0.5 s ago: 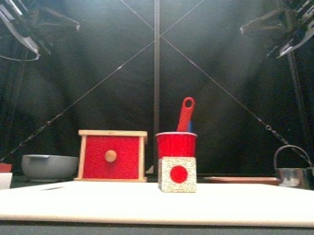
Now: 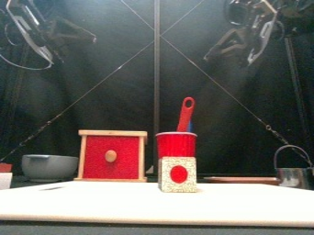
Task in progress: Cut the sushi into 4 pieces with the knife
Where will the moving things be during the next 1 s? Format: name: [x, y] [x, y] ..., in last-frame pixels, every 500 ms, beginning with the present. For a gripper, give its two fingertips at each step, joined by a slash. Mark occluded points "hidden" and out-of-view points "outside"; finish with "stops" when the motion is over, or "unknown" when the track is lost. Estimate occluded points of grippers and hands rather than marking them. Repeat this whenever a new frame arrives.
left gripper: [95, 37]/[94, 40] [98, 33]/[98, 37] [92, 35]/[101, 55]
right gripper: [205, 57]/[206, 60] [179, 92]/[181, 93] [188, 117]/[184, 118]

